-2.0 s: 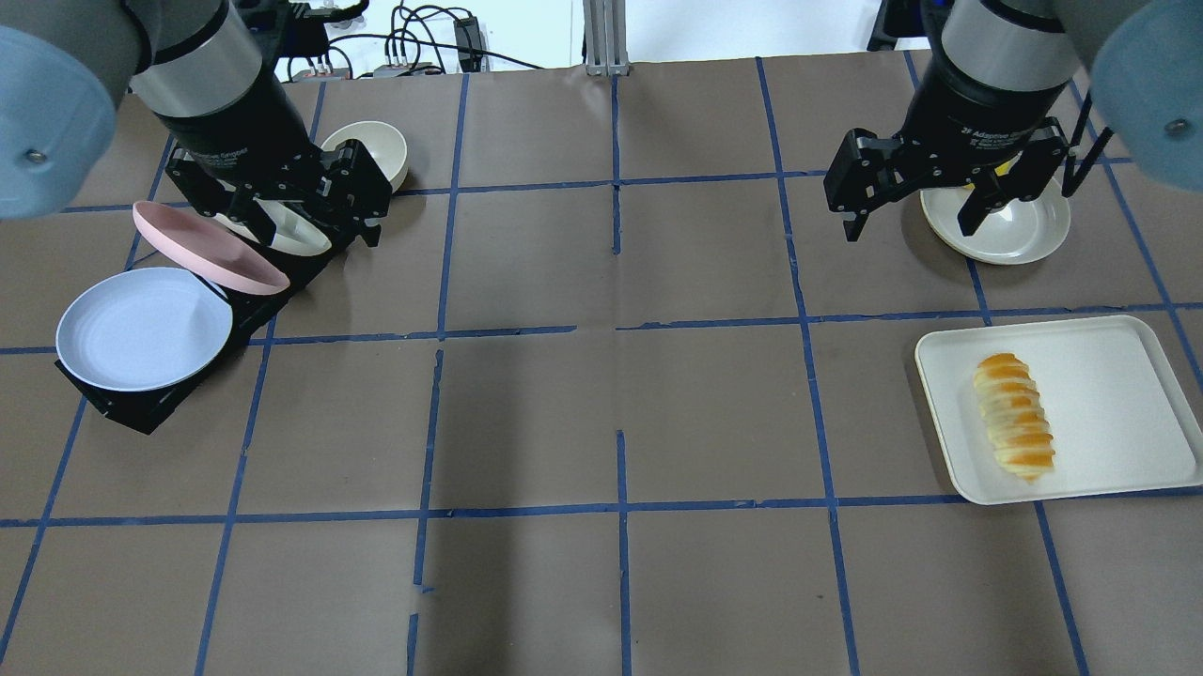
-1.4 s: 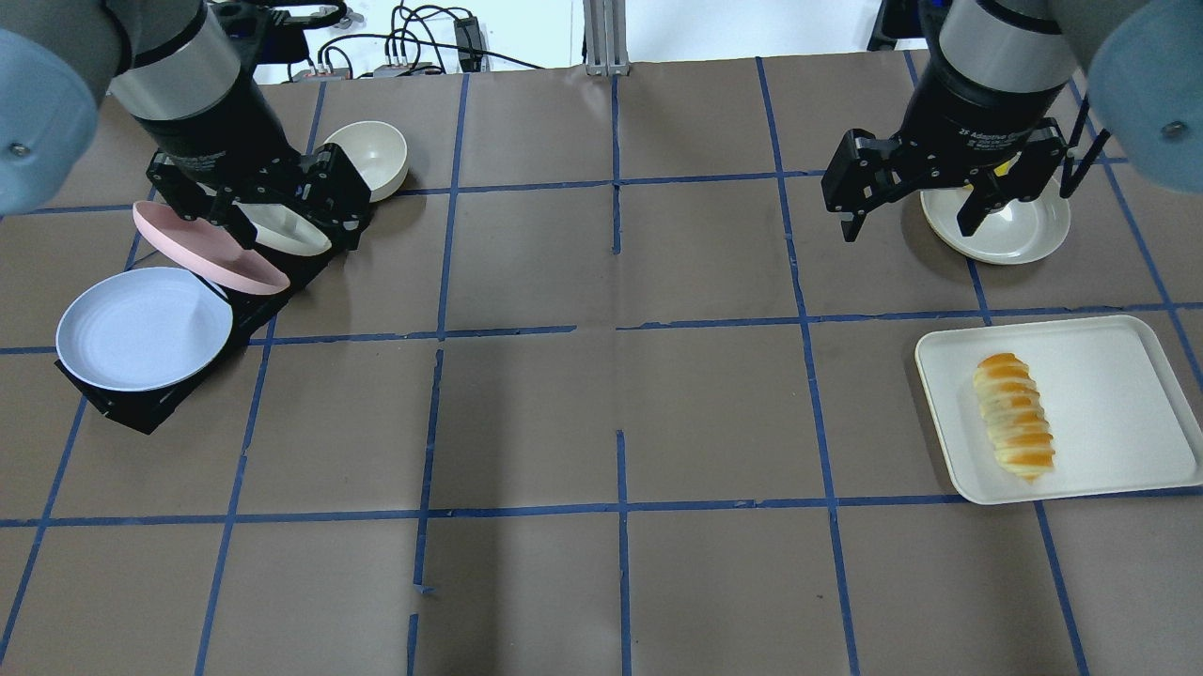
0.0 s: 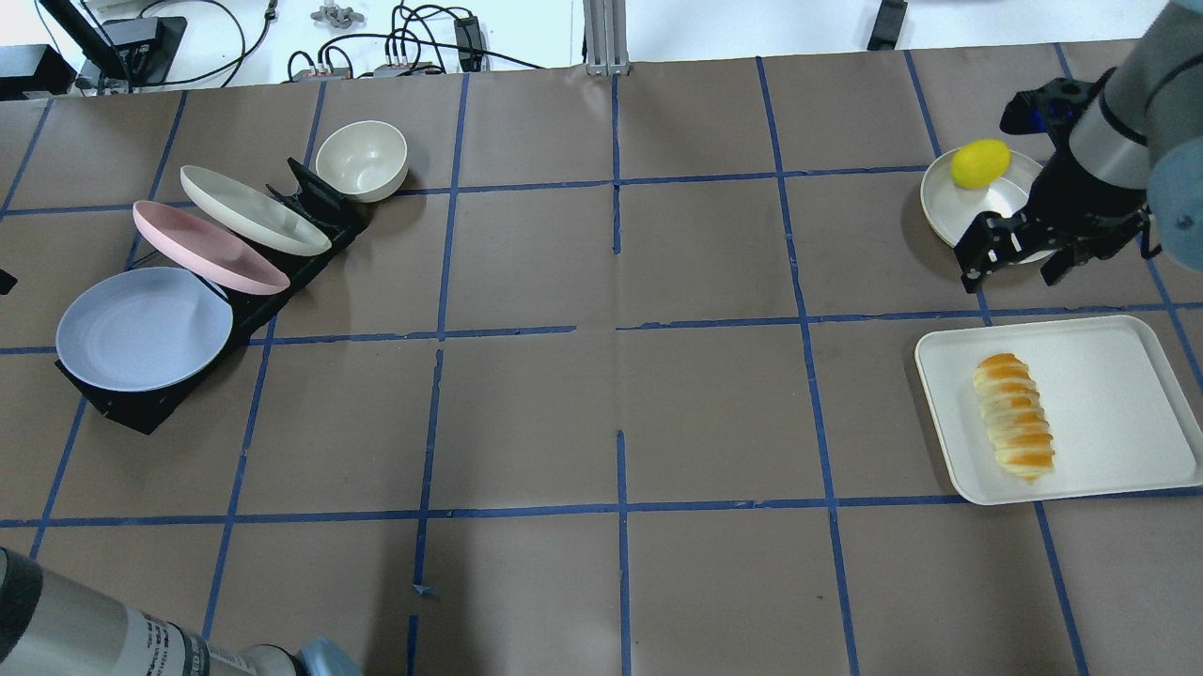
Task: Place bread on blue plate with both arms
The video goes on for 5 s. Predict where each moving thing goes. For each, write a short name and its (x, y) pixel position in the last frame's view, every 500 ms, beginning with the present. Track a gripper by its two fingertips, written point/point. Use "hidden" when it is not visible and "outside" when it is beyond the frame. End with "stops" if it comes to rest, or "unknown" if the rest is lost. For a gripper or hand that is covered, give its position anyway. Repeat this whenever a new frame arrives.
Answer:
blue plate: (145, 329) (145, 329) (145, 329) (137, 325) (119, 323) (185, 337) (256, 351) (352, 351) (494, 326) (561, 316) (582, 317)
golden bread roll: (1013, 415) (1013, 415) (1013, 415) (1013, 415) (1013, 415) (1024, 403) (1036, 391) (1040, 357) (1030, 282) (959, 257) (849, 261)
robot's left gripper: outside/(8, 287) (34, 291)/(73, 293) (83, 301)/(113, 303) (94, 298)/(97, 299) (72, 295)/(73, 295) (44, 316)/(46, 316) (120, 348)/(123, 347) (280, 325)/(283, 324) (422, 301)/(425, 301) (517, 277)/(520, 277) (533, 271)/(538, 271)
robot's right gripper: (968, 285)/(1042, 278) (995, 342)/(1065, 344) (975, 367)/(1038, 371) (978, 383)/(1043, 387) (979, 400)/(1044, 404) (980, 404)/(1041, 406) (1007, 406)/(1016, 406) (1046, 349)/(1056, 348) (1053, 257)/(1063, 256) (942, 223)/(952, 222) (844, 236)/(854, 235)

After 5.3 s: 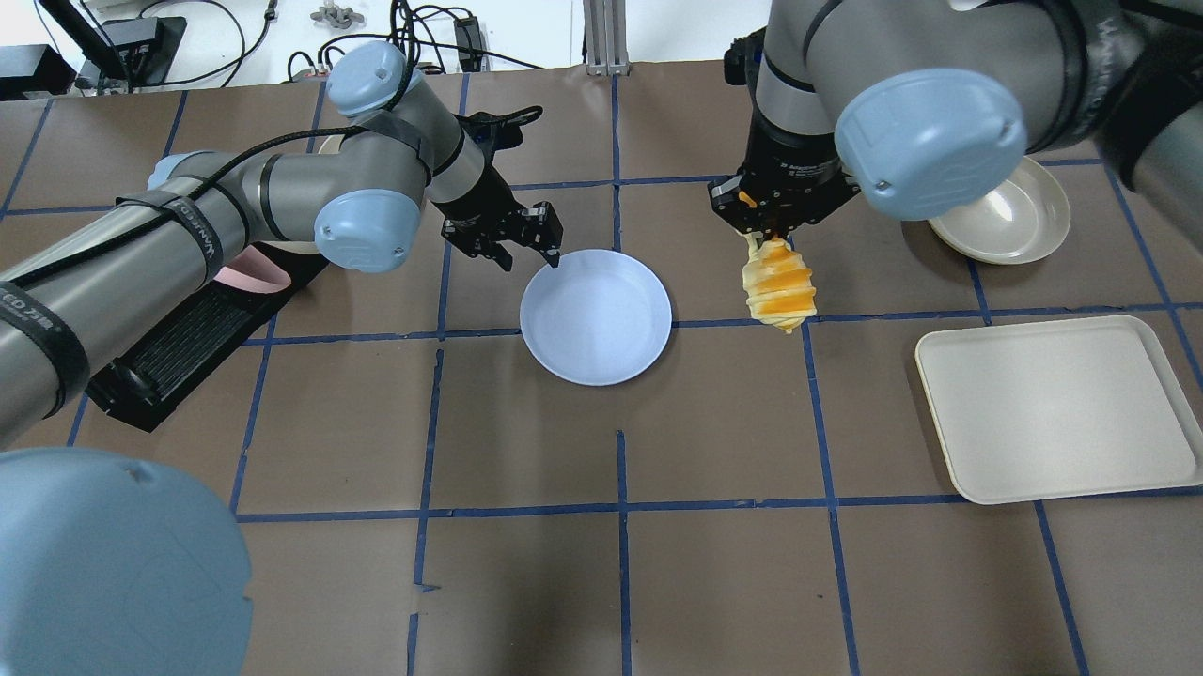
golden bread roll: (773, 265) (699, 269) (626, 274) (617, 291) (609, 309) (582, 314) stops
robot's left gripper: (515, 264)/(551, 260) (419, 233)/(485, 229) (326, 228)/(408, 229) (282, 218)/(371, 216) (293, 211)/(387, 213) (272, 215)/(367, 216) stops
robot's right gripper: (767, 245)/(776, 244) (691, 252)/(699, 251) (617, 254)/(625, 253) (598, 277)/(605, 276) (599, 291)/(608, 290) (575, 294)/(626, 283) (582, 272)/(648, 257) (681, 167)/(761, 155) (801, 79)/(896, 73) (823, 111)/(925, 108) (823, 171)/(921, 162)

